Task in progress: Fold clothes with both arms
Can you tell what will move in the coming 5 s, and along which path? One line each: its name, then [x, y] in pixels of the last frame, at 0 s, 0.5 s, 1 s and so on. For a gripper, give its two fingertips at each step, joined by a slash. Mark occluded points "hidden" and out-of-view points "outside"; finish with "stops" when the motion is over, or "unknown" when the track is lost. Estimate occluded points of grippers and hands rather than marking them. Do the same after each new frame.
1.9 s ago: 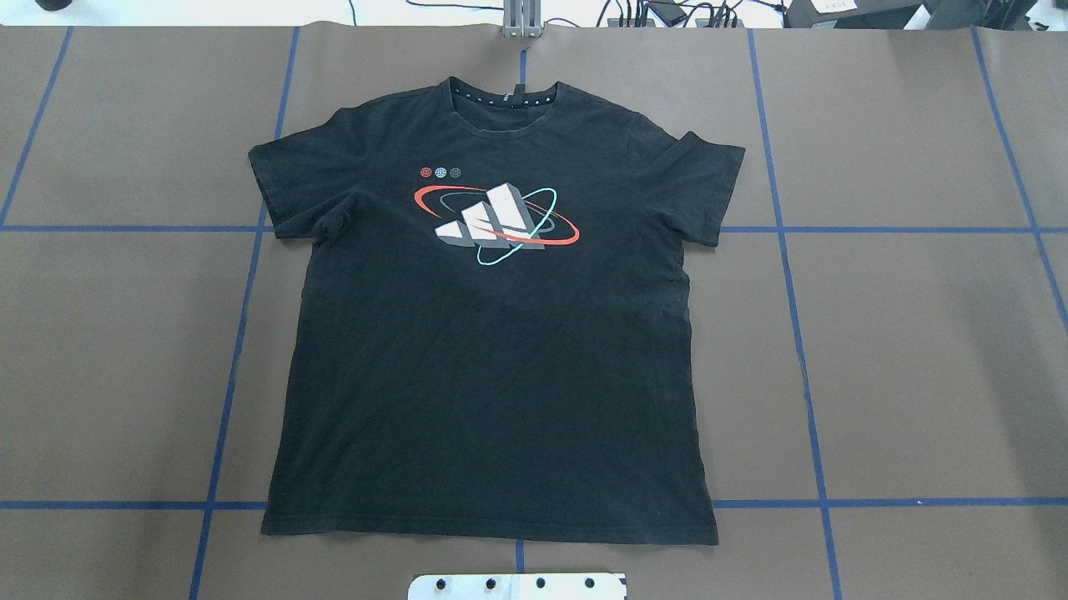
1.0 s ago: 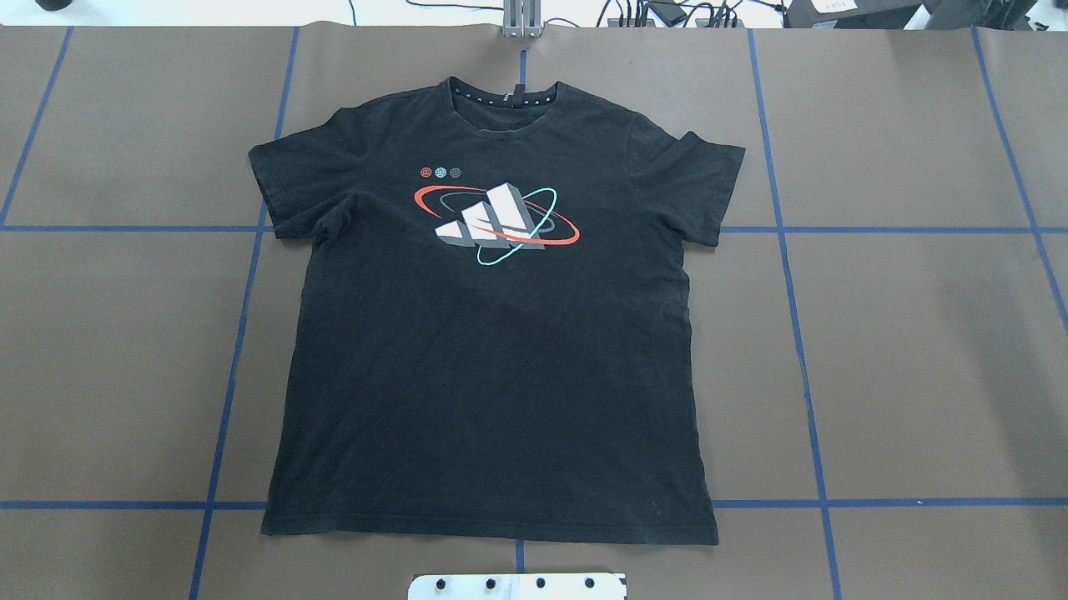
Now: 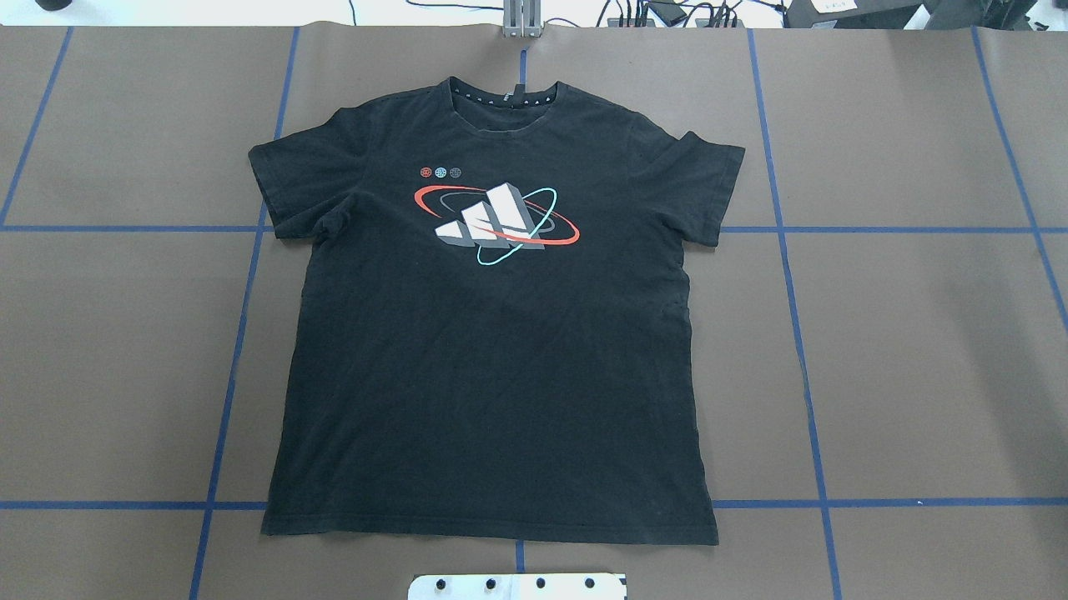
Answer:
robot's left gripper: outside outside outside/[35, 136] [46, 102]/[94, 135] [58, 104]/[106, 137] [63, 104]/[110, 137] stops
robot's right gripper: outside outside [1000, 138]/[1060, 130] [846, 111]/[902, 111] [744, 118]/[794, 124] [712, 136]/[756, 143] [711, 140]/[751, 146] [713, 141]/[737, 145] [733, 147]/[735, 147] [716, 132]/[717, 132] [656, 107]/[657, 107]

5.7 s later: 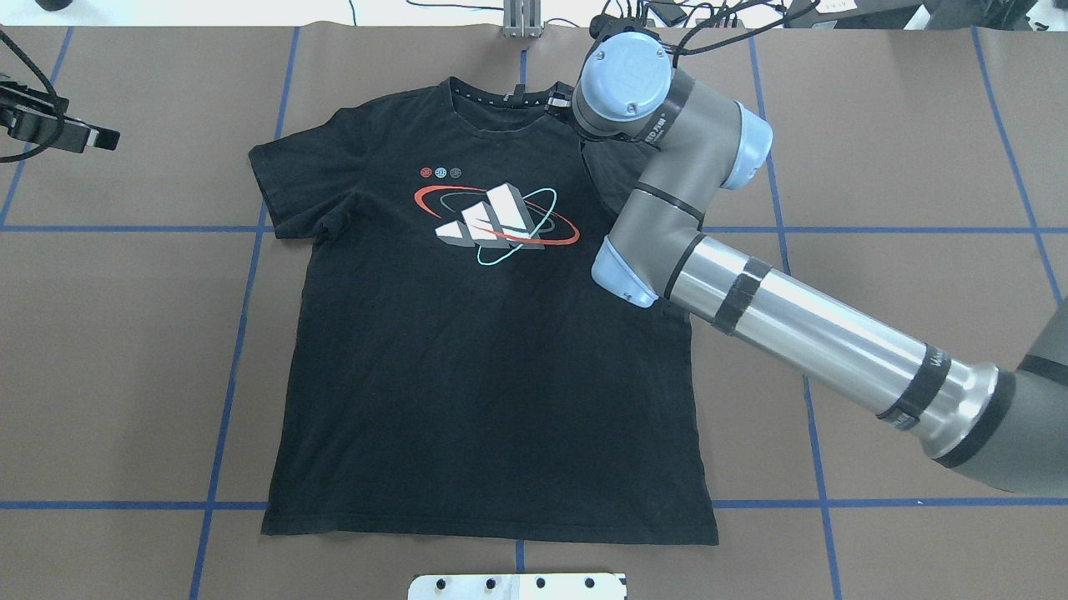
robot's left gripper: [70, 109]/[117, 140] [71, 108]/[118, 140] [102, 88]/[152, 114] [165, 79]/[219, 91] [213, 100]/[266, 107] [234, 125]/[282, 132] [241, 139]/[279, 145] [245, 143]/[273, 147] [261, 143]/[261, 143] [283, 128]/[283, 128] [355, 109]/[355, 109]
robot's right gripper: [583, 127]/[584, 128] [570, 124]/[571, 124] [559, 104]/[594, 117] [606, 92]/[667, 105] [756, 125]/[821, 129] [793, 137]/[859, 138] stops

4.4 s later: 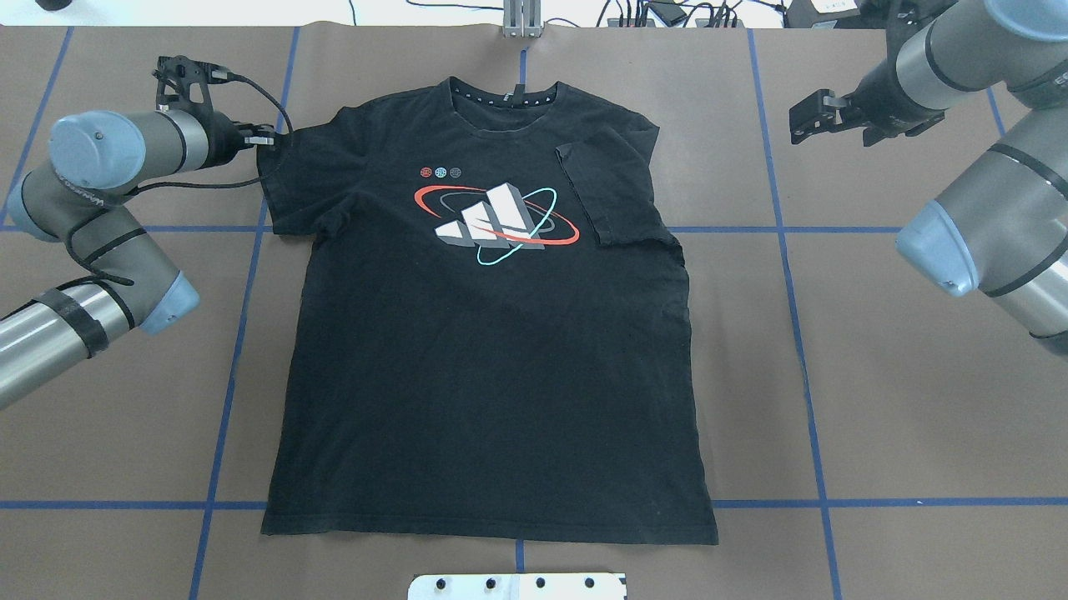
robot's left gripper: [274, 132]/[274, 132] [326, 109]/[326, 109] [428, 140]/[428, 140] [453, 161]/[459, 160] [413, 145]/[460, 145] [323, 187]/[379, 193] [255, 279]/[310, 289] [252, 393]/[309, 400] [252, 469]/[310, 476] [256, 508]/[309, 516] [253, 520]/[296, 527]
robot's right gripper: [794, 138]/[860, 140] [795, 138]/[861, 140] [795, 138]/[861, 140] [795, 138]/[861, 140] [785, 137]/[851, 144] [750, 206]/[817, 218] [724, 326]/[794, 339] [737, 408]/[810, 419] [730, 428]/[803, 439] stops

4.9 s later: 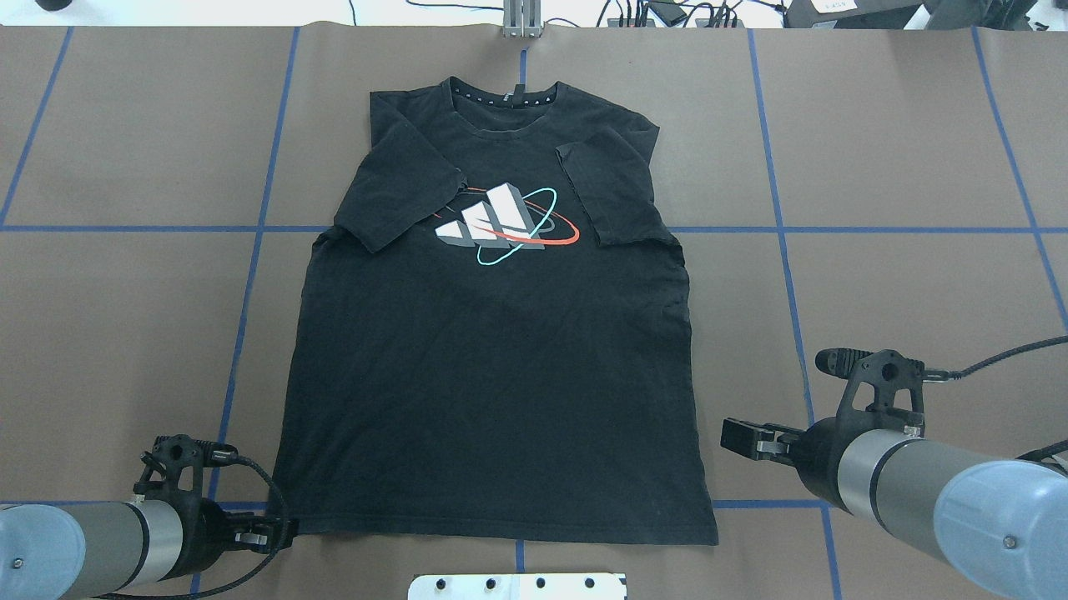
robot's left gripper: [255, 519]/[297, 526] [258, 521]/[292, 526] [263, 523]/[289, 527] [263, 524]/[289, 528] [265, 525]/[286, 529] [268, 526]/[282, 528] [274, 526]/[275, 527] [279, 526]/[280, 526] stops
robot's right gripper: [730, 428]/[803, 438] [730, 427]/[803, 438] [730, 427]/[803, 438] [730, 427]/[803, 438] [730, 428]/[803, 438] [730, 428]/[803, 438] [729, 432]/[802, 442] [715, 455]/[787, 462] [700, 511]/[768, 515] [692, 528]/[748, 531] [687, 540]/[736, 541]

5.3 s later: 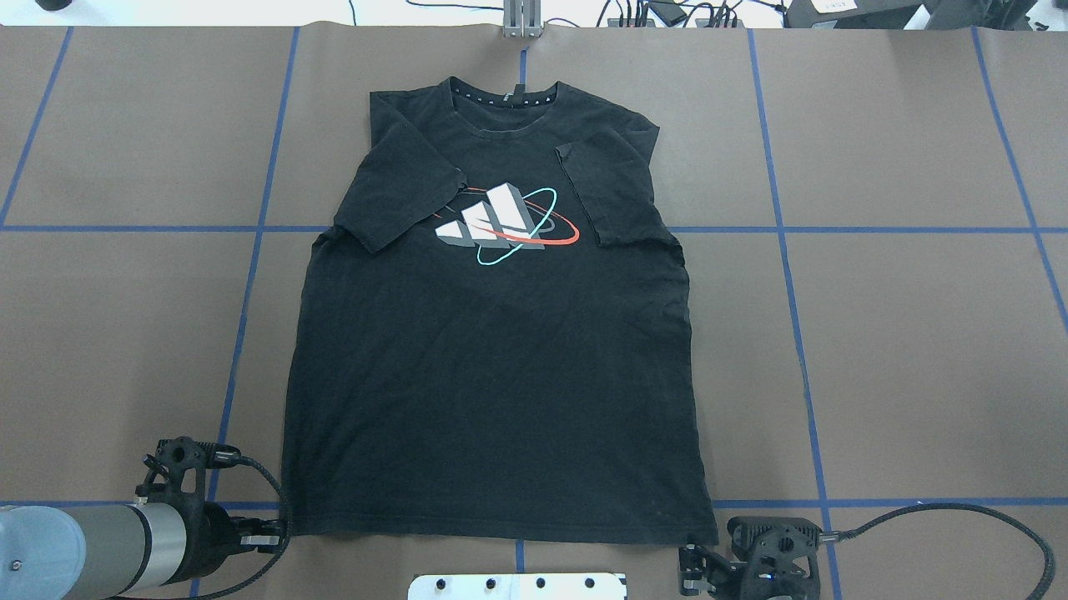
black t-shirt: [494, 322] [494, 322] [494, 322] [495, 322] [496, 327] [497, 353] [497, 397] [499, 381] [501, 344] [504, 317] [500, 300]
robot's left gripper: [284, 527]/[285, 528] [284, 528]/[286, 528] [285, 528]/[286, 528] [285, 527]/[287, 527] [286, 529]/[287, 530] [262, 551]/[263, 551] outside [254, 530]/[255, 530] [292, 354]/[293, 354] [289, 245]/[291, 245] [311, 192]/[312, 192]
robot's right gripper: [689, 541]/[731, 542] [688, 541]/[718, 542] [693, 536]/[720, 536] [705, 528]/[707, 528] [700, 520]/[701, 520] [723, 541]/[725, 541] outside [746, 556]/[748, 556] [711, 412]/[713, 412] [727, 321]/[729, 321] [696, 248]/[698, 249]

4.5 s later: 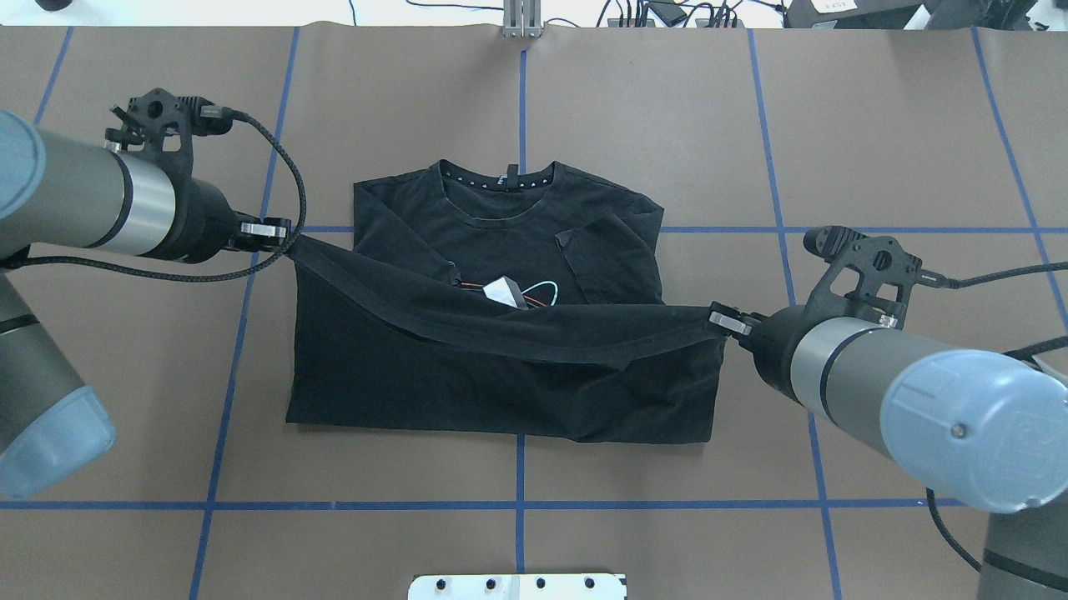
black t-shirt: [504, 317] [500, 300] [497, 287] [497, 279] [496, 272] stops
robot's left gripper: [289, 244]/[291, 244] [311, 192]/[312, 192] [316, 164]/[317, 164] [314, 141]/[315, 141] [315, 142]/[316, 143] [316, 148]/[317, 149] [319, 145]/[321, 145] [307, 131]/[348, 143] [250, 188]/[305, 208] [254, 286]/[305, 304] [274, 333]/[322, 346]
robot's right gripper: [727, 320]/[728, 321] [696, 248]/[698, 249] [682, 187]/[684, 188] [693, 153]/[694, 154] [684, 152]/[685, 152] [693, 156]/[695, 156] [697, 151]/[701, 153] [678, 143]/[723, 155] [679, 151]/[742, 164] [681, 160]/[744, 173] [681, 161]/[745, 173]

